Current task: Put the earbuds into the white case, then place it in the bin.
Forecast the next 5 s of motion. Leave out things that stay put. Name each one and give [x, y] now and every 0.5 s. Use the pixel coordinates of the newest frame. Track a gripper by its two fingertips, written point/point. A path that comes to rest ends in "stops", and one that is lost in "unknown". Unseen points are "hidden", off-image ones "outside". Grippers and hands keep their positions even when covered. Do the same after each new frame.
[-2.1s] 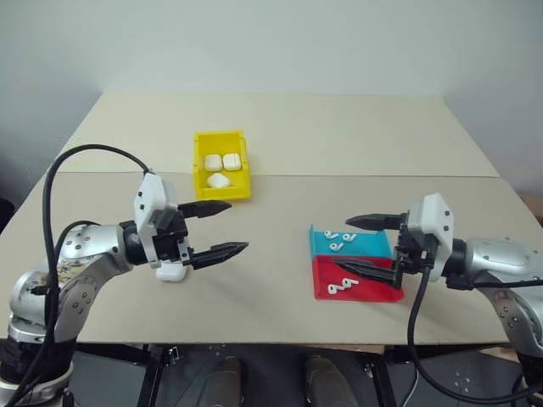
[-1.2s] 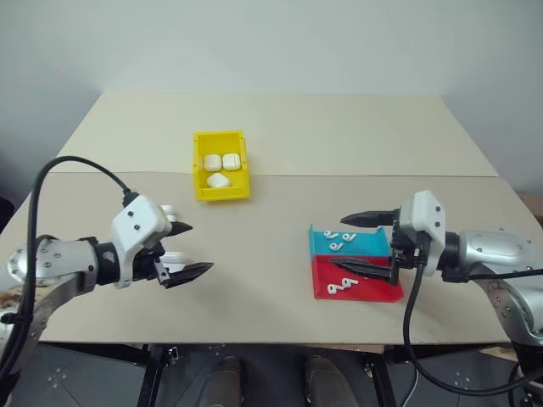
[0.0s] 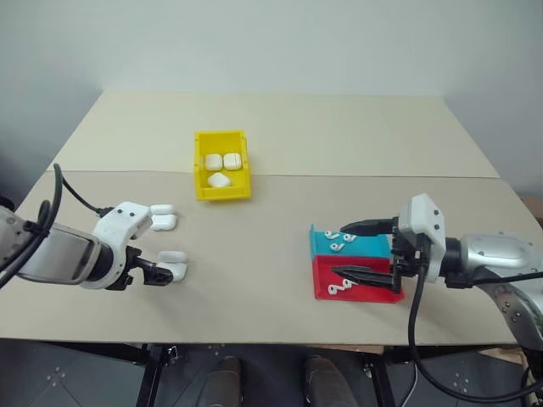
white earbud case: [172, 266] [177, 265] [168, 235] [157, 198] [167, 159] [244, 151] [258, 210] [235, 263] [223, 275] [218, 278] [222, 276]
left gripper: [148, 257]/[173, 276] [163, 265]/[199, 267] [154, 237]/[190, 238] [141, 202]/[178, 203] [153, 163]/[188, 166] [242, 143]/[263, 166] [267, 194]/[270, 231] [241, 248]/[239, 282] [230, 261]/[224, 299] [220, 265]/[214, 302] [220, 262]/[214, 296]
right gripper: [340, 230]/[331, 269] [352, 227]/[344, 268] [351, 223]/[342, 262] [346, 217]/[336, 256] [341, 212]/[329, 250] [343, 214]/[329, 253] [352, 224]/[342, 265] [349, 232]/[340, 273] [343, 241]/[335, 283] stops

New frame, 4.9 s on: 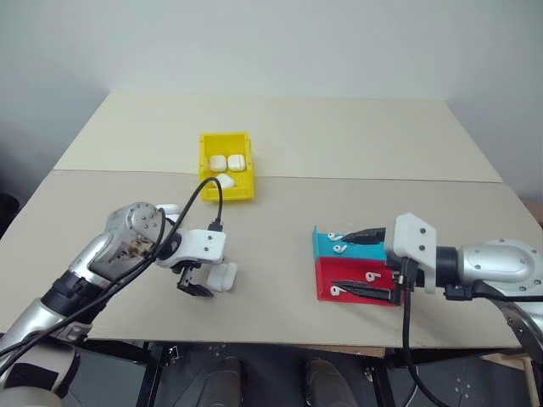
white earbud case: [222, 276] [221, 276] [215, 272] [250, 215] [285, 176] [297, 190] [303, 194] [305, 196] [305, 196] [308, 191] [311, 185]
white earbud: [372, 276] [371, 276] [371, 276] [372, 276] [373, 276] [371, 276] [371, 276] [371, 277] [372, 278] [376, 235] [379, 178]
left gripper: [220, 262]/[214, 296] [220, 264]/[214, 294] [216, 259]/[210, 288] [252, 206]/[257, 238] [288, 170]/[301, 205] [300, 183]/[312, 223] [304, 187]/[318, 226] [307, 188]/[321, 228] [307, 188]/[322, 228] [310, 184]/[324, 224] [313, 179]/[326, 220]
right gripper: [340, 239]/[331, 282] [344, 242]/[333, 285] [344, 248]/[336, 291] [356, 238]/[348, 281] [366, 239]/[361, 278] [368, 262]/[370, 288] [370, 266]/[373, 290] [368, 270]/[372, 293] [367, 273]/[370, 294] [373, 230]/[372, 244] [379, 170]/[373, 181]

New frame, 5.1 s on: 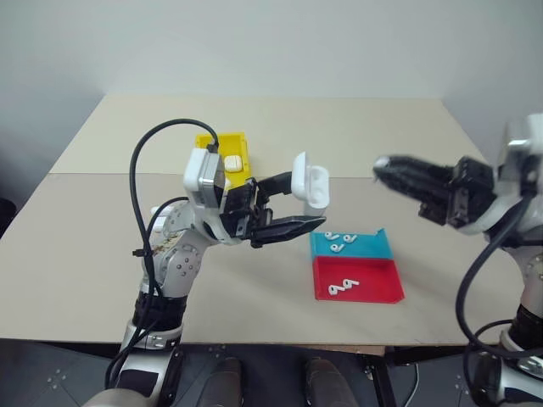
white earbud case: [311, 184] [316, 185] [316, 185] [315, 184] [313, 183] [307, 183] [301, 183] [298, 184] [296, 186] [295, 183] [299, 175]
white earbud: [380, 166] [327, 145] [324, 162] [322, 168] [320, 173] [313, 173] [304, 172] [301, 173] [299, 175] [298, 172] [303, 163]
white earbud: [350, 239] [350, 239] [350, 239] [350, 239] [350, 239] [347, 237] [348, 237] [344, 237] [344, 237] [351, 230] [362, 195]
left gripper: [314, 178]/[327, 219] [319, 180]/[330, 218] [319, 180]/[330, 218] [317, 179]/[328, 217] [315, 177]/[326, 215] [310, 176]/[323, 214] [304, 176]/[318, 212] [300, 176]/[315, 213] [298, 178]/[314, 214] [297, 176]/[313, 213] [301, 167]/[316, 204]
right gripper: [380, 159]/[373, 169] [326, 137]/[318, 148] [322, 153]/[314, 165] [341, 155]/[331, 174] [362, 156]/[350, 182] [351, 199]/[351, 224] [347, 224]/[354, 242] [341, 229]/[348, 244] [340, 232]/[345, 243] [349, 226]/[351, 235] [362, 189]/[359, 200]

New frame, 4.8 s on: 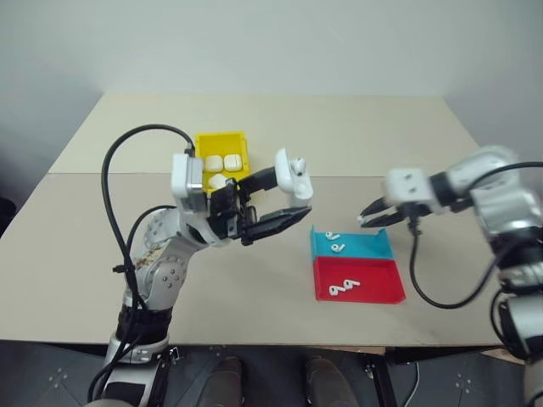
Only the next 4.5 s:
white earbud case: [294, 179] [306, 169] [312, 171] [314, 175] [321, 180] [328, 185] [311, 179] [226, 133] [228, 158] [236, 176]
white earbud: [298, 167] [312, 158] [319, 160] [320, 163] hidden hidden hidden hidden hidden hidden
white earbud: [361, 220] [363, 157] [329, 160] [320, 175] hidden hidden hidden hidden hidden hidden
left gripper: [296, 170]/[312, 208] [309, 163]/[323, 199] [316, 165]/[327, 201] [317, 169]/[329, 205] [322, 172]/[334, 208] [327, 176]/[339, 211] [305, 169]/[321, 198] [214, 133]/[240, 139] [199, 139]/[230, 142] [194, 142]/[231, 158]
right gripper: [361, 215]/[361, 226] [364, 150]/[357, 162] [330, 152]/[322, 163] [321, 167]/[312, 180] [316, 177]/[309, 187] [312, 187]/[307, 194] [317, 195]/[313, 200] [326, 196]/[324, 201] stops

